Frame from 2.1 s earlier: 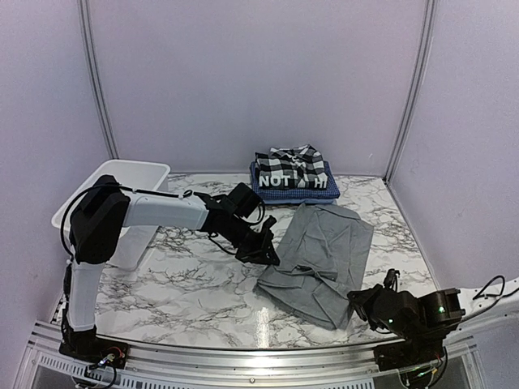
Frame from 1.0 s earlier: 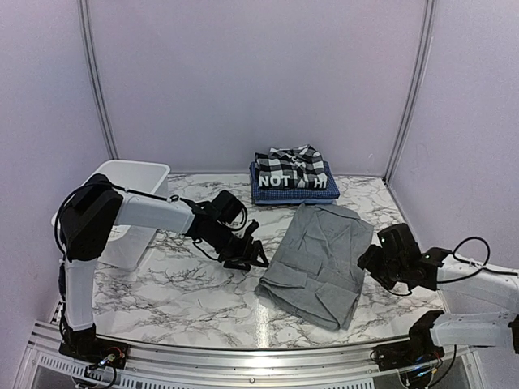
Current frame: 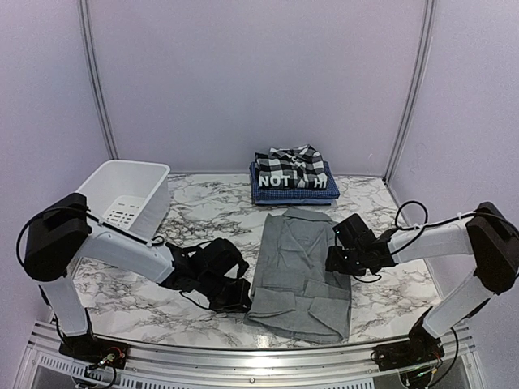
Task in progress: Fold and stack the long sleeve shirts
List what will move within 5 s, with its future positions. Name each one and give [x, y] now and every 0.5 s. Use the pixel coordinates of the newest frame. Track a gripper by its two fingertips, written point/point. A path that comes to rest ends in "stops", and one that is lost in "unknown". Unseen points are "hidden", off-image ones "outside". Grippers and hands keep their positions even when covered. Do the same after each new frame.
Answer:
gray button-up shirt: [299, 277] [284, 276] [273, 276] stops
robot's left gripper: [253, 310]/[253, 310] [226, 315]/[230, 314] [206, 306]/[217, 302] [214, 314]/[224, 312] [223, 318]/[230, 317] [231, 316]/[231, 316] [237, 290]/[237, 290] [231, 277]/[236, 274] [220, 267]/[238, 256] [214, 284]/[220, 282] [218, 294]/[221, 293]
robot's right gripper: [326, 263]/[344, 266] [286, 262]/[307, 262] [296, 270]/[318, 269] [306, 325]/[322, 323] [312, 334]/[324, 333] [316, 331]/[317, 331] [319, 296]/[319, 296] [317, 265]/[322, 266] [303, 265]/[320, 266] [261, 317]/[269, 315] [259, 298]/[271, 296]

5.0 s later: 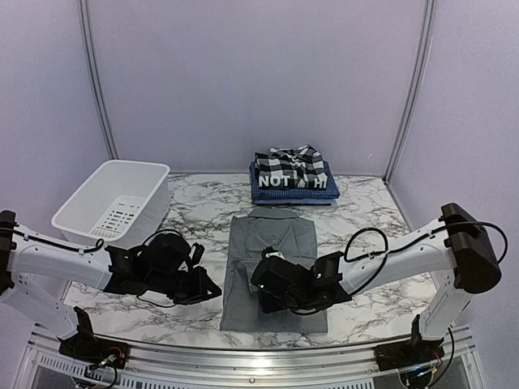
robot's left gripper: [218, 294]/[221, 293] [238, 283]/[240, 282] [235, 281]/[237, 281] [241, 273]/[244, 272] [235, 274]/[237, 273] [223, 272]/[228, 270] [209, 302]/[217, 301] [209, 318]/[217, 317] [212, 326]/[220, 324] [216, 327]/[224, 326] [219, 332]/[226, 331]
robot's right gripper: [260, 295]/[272, 293] [264, 272]/[281, 270] [265, 268]/[285, 264] [257, 263]/[281, 258] [296, 271]/[309, 269] [298, 269]/[317, 268] [305, 307]/[324, 305] [310, 319]/[326, 319] [315, 330]/[327, 329] [311, 328]/[321, 328] [311, 329]/[321, 329]

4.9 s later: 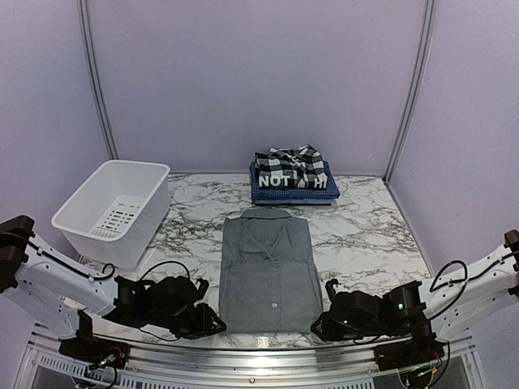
gray button-up shirt: [269, 273] [269, 275] [269, 276] [266, 263] [265, 249] [265, 233] [265, 245] [265, 259] [264, 262] [259, 258] [251, 254]
robot's left gripper: [218, 331]/[226, 329] [222, 334]/[225, 333] [224, 334]/[224, 334] [222, 314]/[222, 314] [223, 226]/[223, 226] [229, 225]/[229, 225] [223, 268]/[223, 268] [221, 239]/[221, 239] [222, 240]/[222, 240] [213, 232]/[213, 232] [189, 229]/[208, 222]
robot's right gripper: [312, 329]/[321, 329] [313, 330]/[323, 331] [317, 333]/[320, 333] [312, 311]/[312, 311] [310, 222]/[310, 222] [294, 219]/[294, 219] [307, 267]/[307, 267] [308, 235]/[308, 235] [302, 236]/[302, 236] [295, 221]/[295, 221] [288, 217]/[299, 217]

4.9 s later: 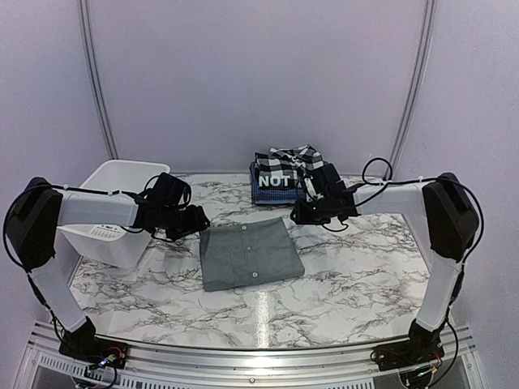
robot's left gripper: [191, 230]/[209, 224] [203, 233]/[208, 232] [208, 232]/[209, 231] [205, 233]/[207, 233] [204, 230]/[207, 230] [202, 217]/[211, 215] [212, 258]/[215, 258] [208, 282]/[210, 281] [191, 267]/[201, 265] [199, 268]/[209, 265] [211, 266]/[211, 266]
robot's right gripper: [290, 217]/[301, 218] [261, 222]/[269, 220] [263, 224]/[269, 224] [258, 223]/[272, 220] [237, 266]/[261, 254] [235, 273]/[261, 260] [260, 253]/[276, 248] [282, 278]/[295, 274] [281, 271]/[296, 267] [285, 268]/[302, 265] [289, 273]/[305, 269]

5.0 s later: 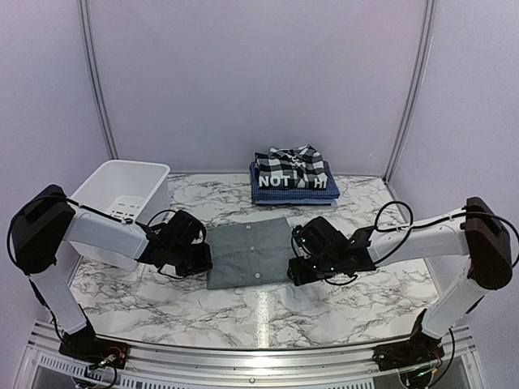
gray button-up shirt: [252, 254] [240, 254] [232, 250] [214, 231] [208, 206] [225, 222] [225, 222] [226, 222] [227, 223] [230, 238] [235, 264]
robot's left gripper: [210, 266]/[210, 266] [196, 259]/[196, 259] [193, 250]/[193, 250] [176, 205]/[176, 205] [266, 218]/[281, 220] [240, 205]/[263, 206] [183, 227]/[202, 228] [177, 228]/[191, 228] [184, 235]/[190, 235] [189, 247]/[190, 247] [186, 284]/[192, 284]
robot's right gripper: [289, 273]/[306, 269] [289, 262]/[304, 261] [283, 257]/[289, 257] [236, 262]/[245, 262] [291, 233]/[310, 236] [297, 254]/[316, 255] [261, 239]/[275, 240] [257, 241]/[268, 242] [257, 244]/[262, 245] [266, 256]/[266, 256] [278, 295]/[281, 294]

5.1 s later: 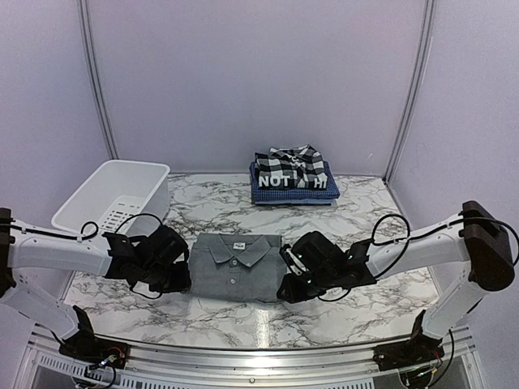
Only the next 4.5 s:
stack of folded plaid and blue shirts: [294, 177] [294, 177] [294, 177] [294, 177] [294, 177] [294, 177] [294, 177] [294, 177] [298, 181] [305, 188]
robot's left gripper: [183, 283]/[190, 282] [182, 260]/[195, 259] [191, 267]/[203, 267] [178, 286]/[183, 286] [175, 280]/[185, 279] [174, 284]/[184, 282] [172, 285]/[182, 282] [172, 285]/[182, 283] [167, 288]/[180, 286] [175, 292]/[187, 290]
robot's right gripper: [278, 294]/[284, 293] [264, 251]/[270, 251] [271, 242]/[276, 242] [270, 238]/[277, 238] [310, 204]/[319, 207] [335, 205]/[339, 208] [330, 205]/[333, 208] [326, 200]/[329, 204] [328, 203]/[328, 203] [337, 222]/[337, 222]

